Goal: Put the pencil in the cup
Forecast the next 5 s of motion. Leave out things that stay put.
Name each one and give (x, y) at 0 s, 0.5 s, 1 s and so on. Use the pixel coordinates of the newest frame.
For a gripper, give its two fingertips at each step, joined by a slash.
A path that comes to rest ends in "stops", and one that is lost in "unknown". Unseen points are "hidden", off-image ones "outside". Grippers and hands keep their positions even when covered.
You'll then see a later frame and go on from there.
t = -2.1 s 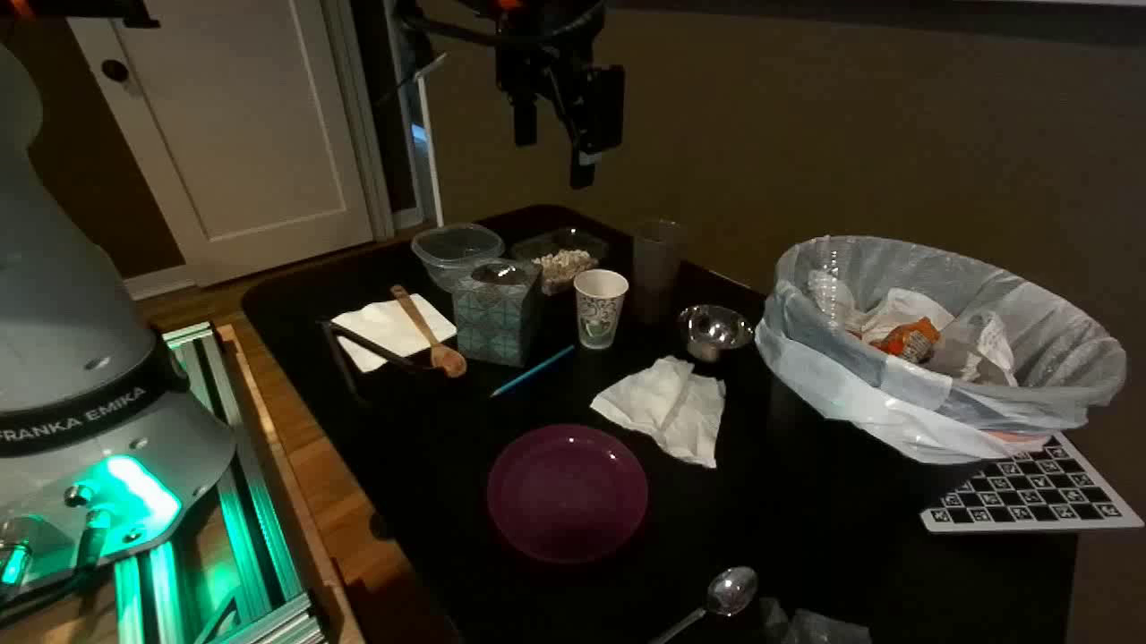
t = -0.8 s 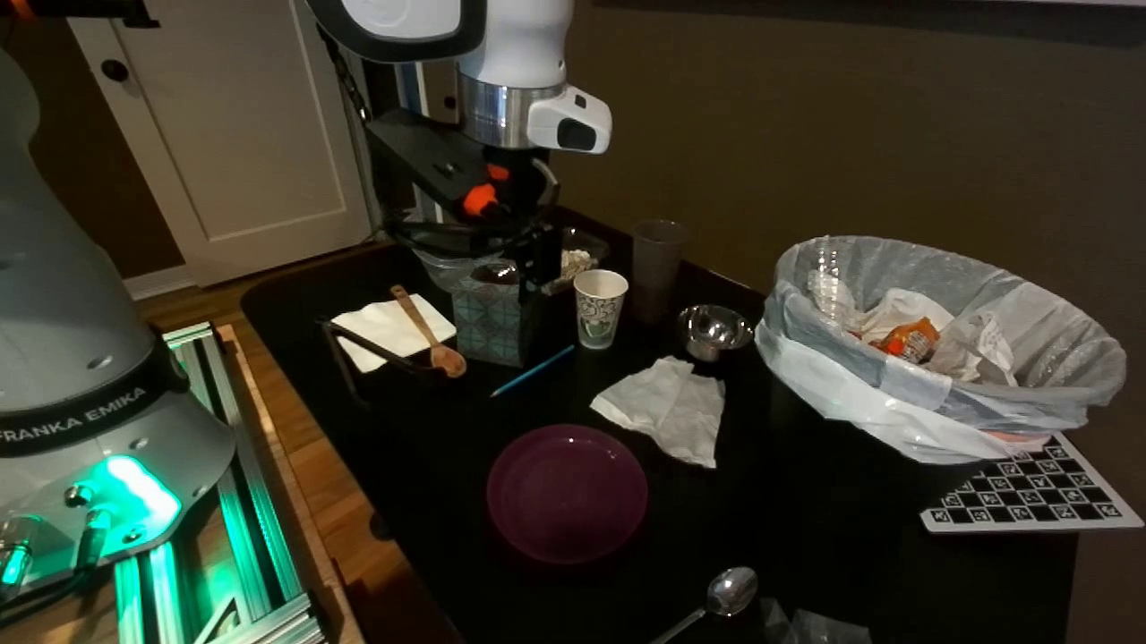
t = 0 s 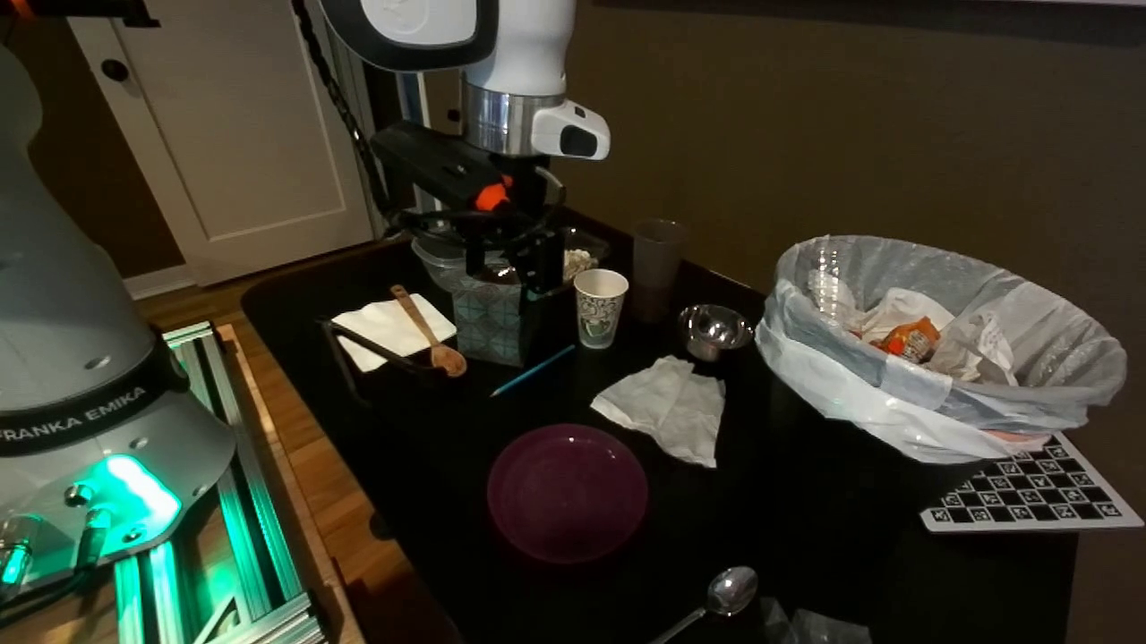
gripper: (527, 312)/(478, 275) (527, 319)/(478, 284) (532, 331)/(481, 300) (531, 357)/(484, 320) (551, 385)/(514, 348) (557, 377)/(522, 342) (553, 387)/(518, 353) (543, 389)/(524, 371) (549, 391)/(517, 361) stops

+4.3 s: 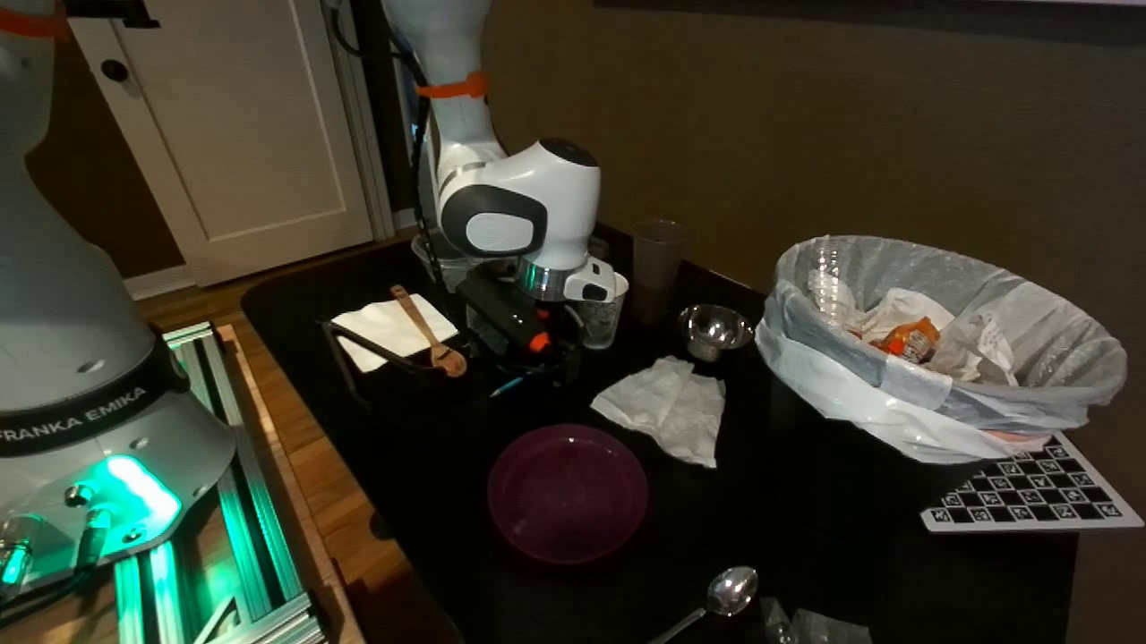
blue pencil: (532, 370) (535, 373) (538, 375) (541, 377) (551, 370) (560, 364) (569, 354) (580, 322) (591, 290) (599, 269) (601, 271)
gripper: (551, 389)/(514, 357) (546, 393)/(516, 369) (546, 396)/(510, 368) (541, 393)/(527, 382) (543, 395)/(539, 392) (546, 394)/(541, 391) (569, 358)/(563, 357) (598, 312)/(591, 313) (602, 279)/(596, 281) (617, 266)/(611, 269) (626, 270)/(621, 272)

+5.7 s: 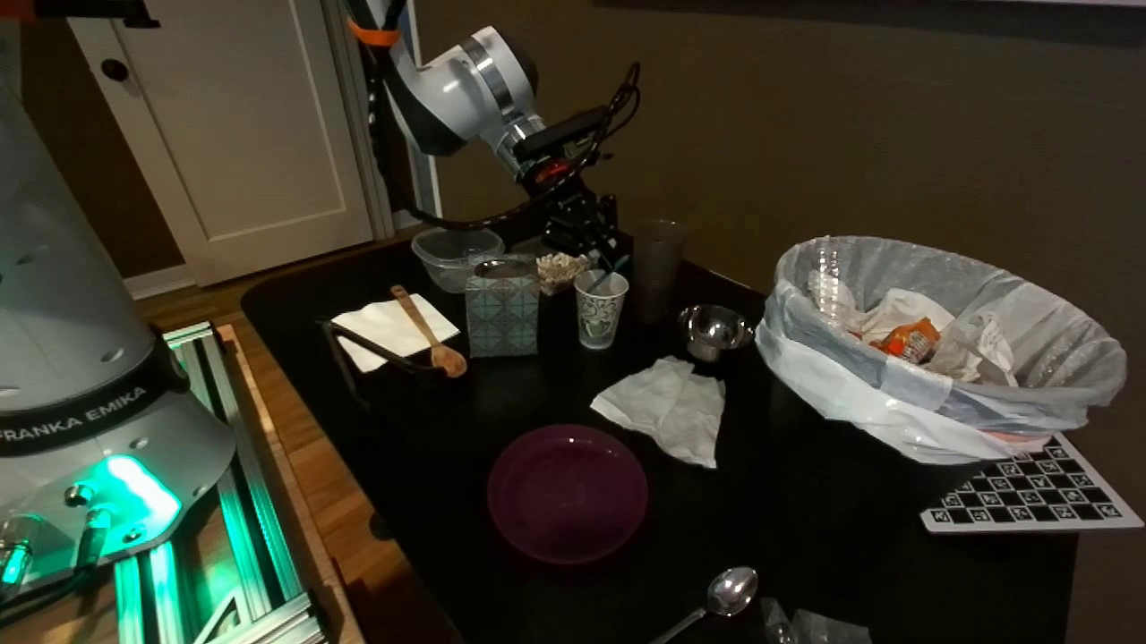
blue pencil: (605, 274) (605, 275) (605, 276) (605, 283) (606, 291) (614, 298) stops
gripper: (620, 264)/(616, 267) (618, 261)/(615, 264) (615, 266)/(613, 269) (615, 272)/(612, 274) (619, 272)/(611, 280) (625, 255)/(601, 278) (628, 224)/(593, 253) (633, 193)/(584, 224) (659, 177)/(604, 211) (665, 171)/(606, 199) (649, 182)/(592, 192)

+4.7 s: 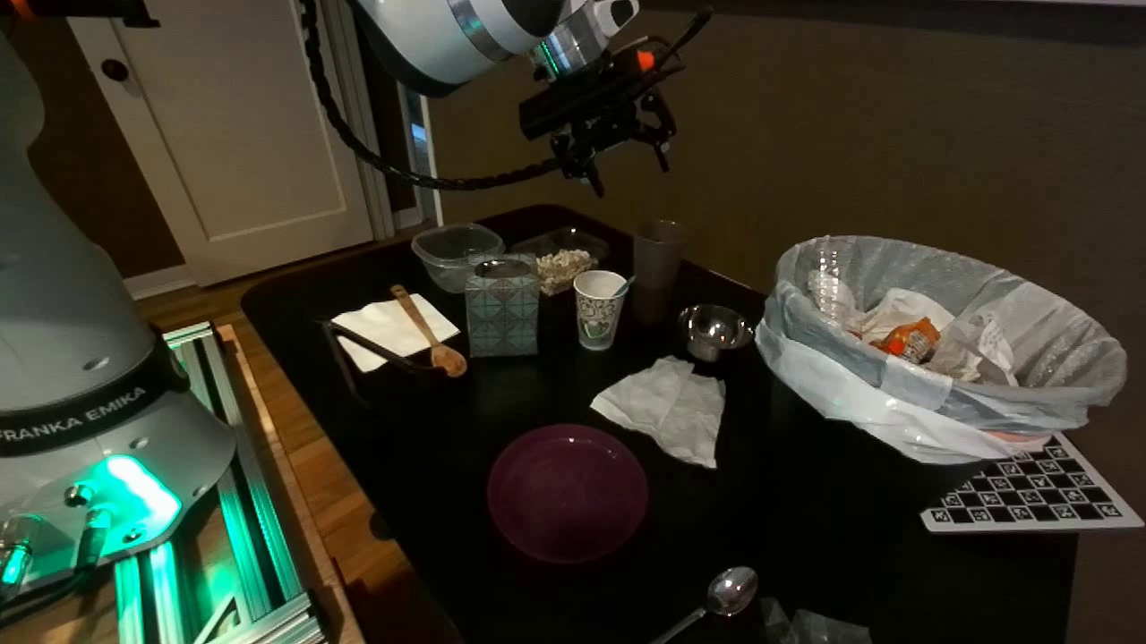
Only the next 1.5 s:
gripper: (663, 168)/(605, 193) (629, 195)/(576, 196) stops

